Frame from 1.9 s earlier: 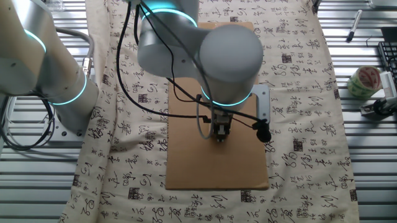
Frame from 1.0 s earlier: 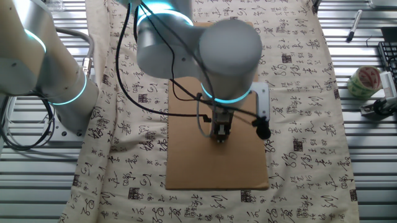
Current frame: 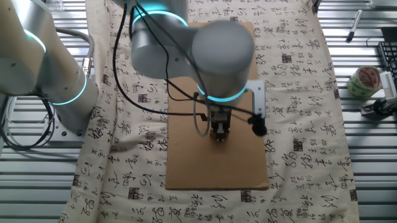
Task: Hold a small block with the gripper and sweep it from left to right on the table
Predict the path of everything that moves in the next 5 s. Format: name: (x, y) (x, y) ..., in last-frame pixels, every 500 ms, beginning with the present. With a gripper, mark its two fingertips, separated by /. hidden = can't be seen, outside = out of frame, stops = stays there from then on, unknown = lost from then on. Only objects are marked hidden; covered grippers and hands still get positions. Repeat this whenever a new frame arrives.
black robot gripper: (220, 141)/(220, 125) (221, 142)/(221, 126) (221, 141)/(221, 125) (221, 143)/(221, 123) (221, 145)/(221, 120) (221, 146)/(221, 119) (220, 145)/(220, 117) (220, 142)/(220, 115) (219, 142)/(220, 114) stops

